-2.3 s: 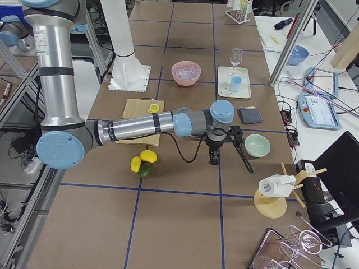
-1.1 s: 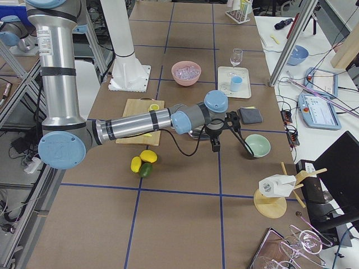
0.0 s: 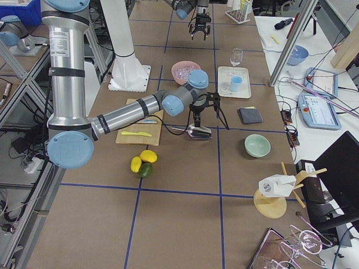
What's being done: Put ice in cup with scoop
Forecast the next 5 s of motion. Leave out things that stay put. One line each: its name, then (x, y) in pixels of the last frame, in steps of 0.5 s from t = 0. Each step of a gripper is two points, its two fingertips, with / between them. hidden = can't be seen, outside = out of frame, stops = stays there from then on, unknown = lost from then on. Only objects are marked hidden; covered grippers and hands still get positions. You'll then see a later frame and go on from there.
metal scoop: (195, 132) (195, 132) (195, 132) (195, 132) (195, 132) (195, 132) (196, 131) (197, 131) (200, 124) (200, 116) (198, 103)
robot's left gripper: (204, 40)/(194, 40) (198, 56)/(186, 56) (191, 63)/(179, 62) (190, 63)/(179, 62) (190, 63)/(179, 61) (190, 62)/(179, 61) (190, 62)/(179, 61) (191, 61)/(179, 60) (191, 61)/(179, 60) stops
robot's right gripper: (197, 111)/(197, 126) (191, 107)/(192, 121) (183, 106)/(181, 119) (177, 119)/(174, 132) (178, 122)/(175, 134) (178, 123)/(176, 135) (178, 126)/(176, 135) (179, 130)/(178, 133) (183, 127)/(183, 130) (184, 118)/(184, 121) (184, 107)/(186, 109)

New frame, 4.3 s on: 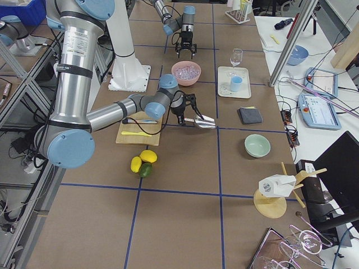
metal scoop: (201, 121) (199, 109) (197, 97) (195, 84) (193, 71) (190, 69) (188, 67) (186, 66) (184, 66) (180, 69) (182, 70)
robot's right gripper: (184, 123)/(184, 126) (184, 111)/(185, 114) (183, 102)/(185, 104) (184, 91)/(186, 93) (187, 80)/(190, 81) (180, 74)/(183, 75) (179, 73)/(182, 73) (181, 69)/(184, 69) (179, 68)/(182, 68) (176, 71)/(179, 71) (177, 73)/(180, 73)

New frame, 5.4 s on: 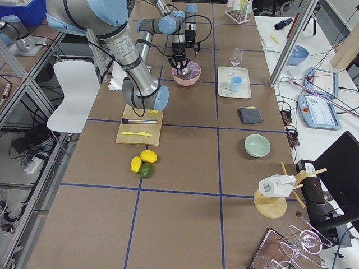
metal scoop: (183, 72) (185, 72) (186, 72) (186, 73) (187, 73) (187, 73) (188, 73) (188, 73) (189, 73) stops
robot's right gripper: (178, 75)/(181, 75) (178, 79)/(181, 80) (178, 83)/(181, 83) (177, 84)/(180, 85) (177, 86)/(179, 86) (176, 86)/(179, 87) (176, 89)/(179, 90) (177, 88)/(180, 89) (177, 86)/(179, 87) (177, 86)/(179, 87) (178, 83)/(181, 84)

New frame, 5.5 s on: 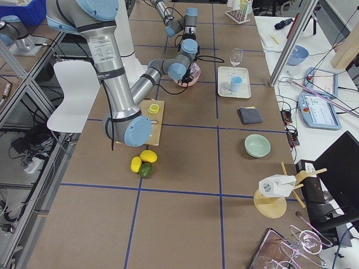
metal scoop: (192, 72) (197, 71) (202, 70) (213, 73) (224, 76) (227, 76) (229, 76) (227, 74) (227, 73) (228, 72) (225, 80)
robot's right gripper: (179, 83)/(182, 85) (181, 82)/(183, 83) (186, 79)/(189, 81) (198, 80)/(200, 82) (208, 80)/(210, 82) (213, 80)/(215, 82) (214, 77)/(216, 80) (214, 77)/(216, 79) (214, 75)/(216, 77) (215, 74)/(217, 76) (212, 77)/(214, 78)

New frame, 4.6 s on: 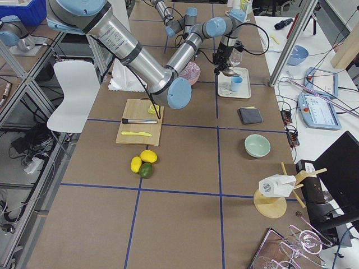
metal scoop: (228, 72) (225, 81) (222, 89) (220, 101) (216, 115) (211, 123) (206, 128) (203, 130) (199, 132) stops
robot's left gripper: (194, 61)/(182, 61) (194, 61)/(182, 60) (199, 56)/(187, 56) (210, 47)/(198, 48) (215, 36)/(204, 38) (219, 25)/(210, 29) (216, 18)/(210, 22) (215, 12)/(209, 17) stops
robot's right gripper: (215, 74)/(217, 75) (211, 77)/(213, 79) (204, 87)/(205, 89) (200, 105)/(200, 107) (195, 119)/(195, 122) (190, 126)/(190, 129) (183, 129)/(183, 132) (181, 131)/(181, 134) (179, 133)/(179, 135) (179, 135)/(179, 137) (179, 133)/(178, 138)

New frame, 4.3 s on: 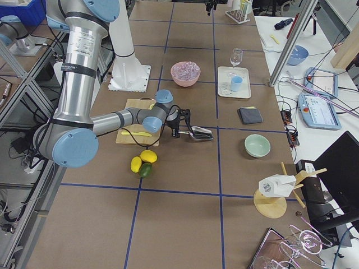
robot's left gripper: (214, 11)/(208, 16) (214, 11)/(208, 16) (214, 11)/(208, 16) (212, 5)/(208, 10) outside/(203, 2) outside/(199, 0) outside/(200, 0) outside/(200, 1) outside stops
robot's right gripper: (179, 134)/(179, 137) (179, 134)/(179, 137) (179, 128)/(178, 138) (181, 126)/(180, 139) (188, 134)/(188, 148) (193, 146)/(195, 163) (192, 166)/(196, 184) (195, 166)/(199, 185) (201, 158)/(206, 177) (199, 159)/(204, 178) (199, 161)/(203, 180)

